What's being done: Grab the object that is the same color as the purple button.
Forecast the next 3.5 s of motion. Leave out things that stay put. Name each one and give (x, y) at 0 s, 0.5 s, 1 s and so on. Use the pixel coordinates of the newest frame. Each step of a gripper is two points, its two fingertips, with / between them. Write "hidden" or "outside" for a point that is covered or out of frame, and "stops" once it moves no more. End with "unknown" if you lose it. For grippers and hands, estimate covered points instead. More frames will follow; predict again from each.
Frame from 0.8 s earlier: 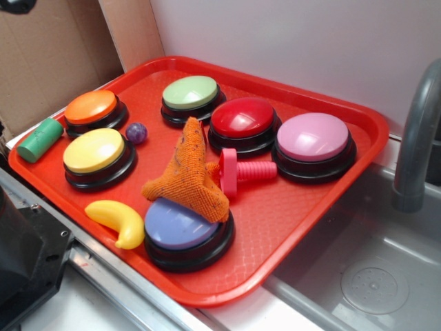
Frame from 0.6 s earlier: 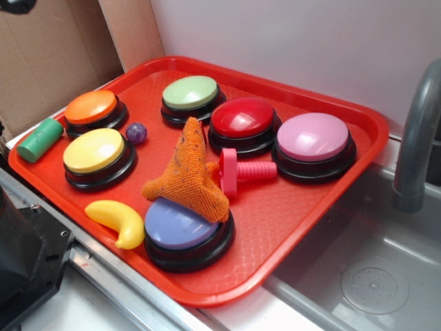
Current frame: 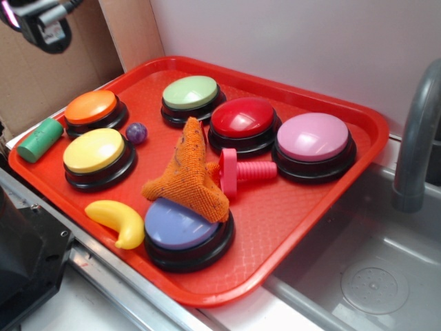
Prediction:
small purple ball: (136, 133) (136, 133) (136, 133) (136, 133) (136, 133) (136, 135) (132, 128) (132, 89)
robot's right gripper: (31, 31)/(60, 46) (87, 71)/(116, 90) (113, 99)/(142, 122) (122, 117)/(151, 141) (121, 126)/(150, 150) (129, 128)/(151, 147) (126, 129)/(144, 144) (126, 88)/(148, 95)

